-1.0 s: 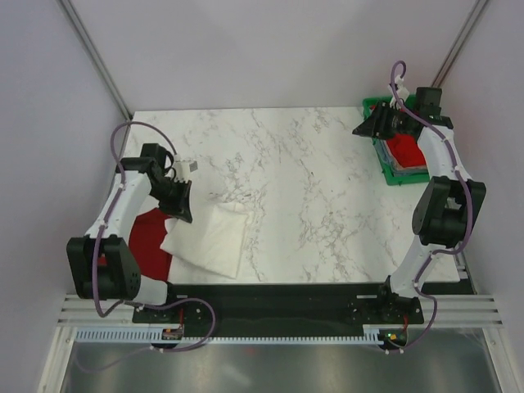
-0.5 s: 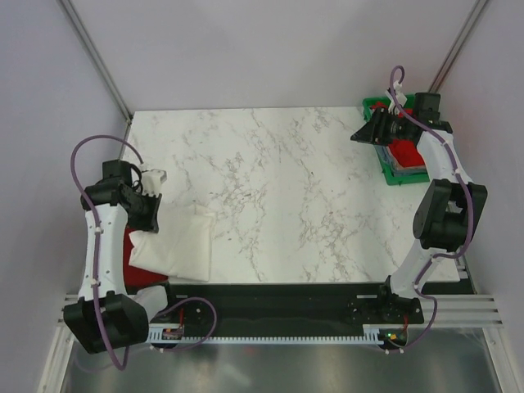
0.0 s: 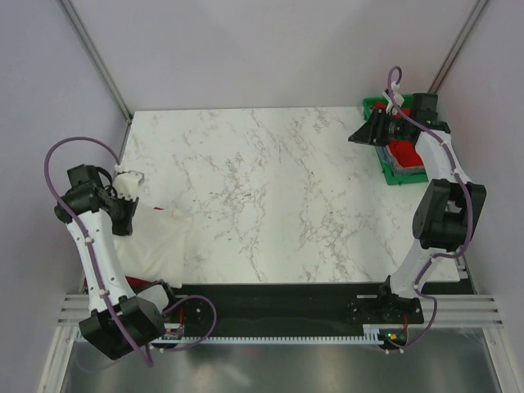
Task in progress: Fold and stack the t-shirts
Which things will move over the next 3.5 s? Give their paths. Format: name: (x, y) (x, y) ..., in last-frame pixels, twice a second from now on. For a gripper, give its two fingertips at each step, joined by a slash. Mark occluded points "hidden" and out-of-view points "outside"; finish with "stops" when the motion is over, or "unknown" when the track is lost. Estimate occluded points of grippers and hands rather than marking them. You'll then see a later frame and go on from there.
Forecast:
folded white t-shirt: (151, 244) (140, 242) (135, 246) stops
robot's left gripper: (130, 231)/(130, 231) (113, 225)/(113, 225) (104, 239)/(104, 239) (99, 239)/(99, 239) (80, 238)/(111, 240) (107, 174)/(139, 182) (157, 148)/(182, 153) (168, 139)/(192, 143)
robot's right gripper: (349, 139)/(355, 140) (345, 141)/(350, 142) (341, 142)/(346, 143) (336, 142)/(341, 143) (334, 141)/(339, 142) (330, 140)/(345, 138) (317, 136)/(338, 131) (313, 144)/(335, 141)

